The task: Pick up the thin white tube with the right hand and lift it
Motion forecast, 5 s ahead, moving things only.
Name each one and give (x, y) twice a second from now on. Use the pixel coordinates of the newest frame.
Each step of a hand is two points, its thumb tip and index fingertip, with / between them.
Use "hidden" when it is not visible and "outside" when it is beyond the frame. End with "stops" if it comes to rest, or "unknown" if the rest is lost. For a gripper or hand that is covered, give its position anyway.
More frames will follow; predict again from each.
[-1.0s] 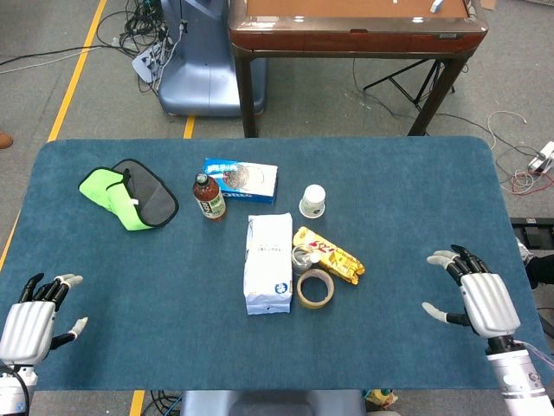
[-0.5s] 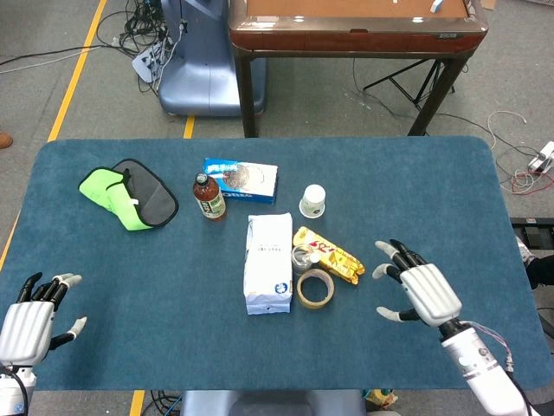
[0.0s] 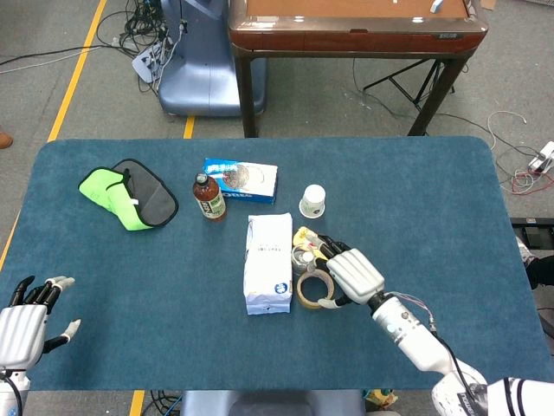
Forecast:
thin white tube: (305, 258) (296, 246) (299, 243) (299, 242) (299, 242) (297, 244) (296, 247) (296, 247) (296, 245) (303, 239) (327, 230)
right robot hand: (319, 302)/(309, 270) (303, 287)/(291, 246) (320, 275)/(315, 238) (328, 261)/(326, 237) (311, 252)/(309, 237) (299, 254)/(299, 237) (295, 256)/(294, 238) (294, 255)/(293, 238) (295, 253)/(295, 236) (304, 248)/(305, 229) (327, 237)/(325, 219)

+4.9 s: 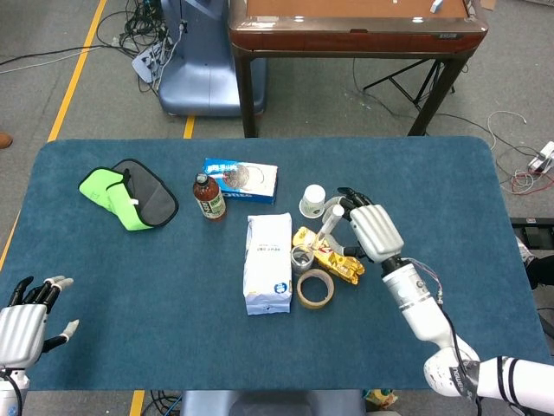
thin white tube: (326, 229) (328, 233) (336, 229) (341, 228) (341, 230) (341, 231) (325, 232) (312, 234) (308, 240) (313, 248) (313, 250)
right robot hand: (326, 236)/(325, 218) (327, 242)/(325, 225) (335, 238)/(336, 217) (338, 236)/(338, 222) (338, 239)/(337, 225) (340, 239)/(339, 222) (325, 240)/(324, 223) (313, 241)/(313, 222) (309, 249)/(309, 227) (322, 257)/(319, 229) (353, 256)/(353, 206)

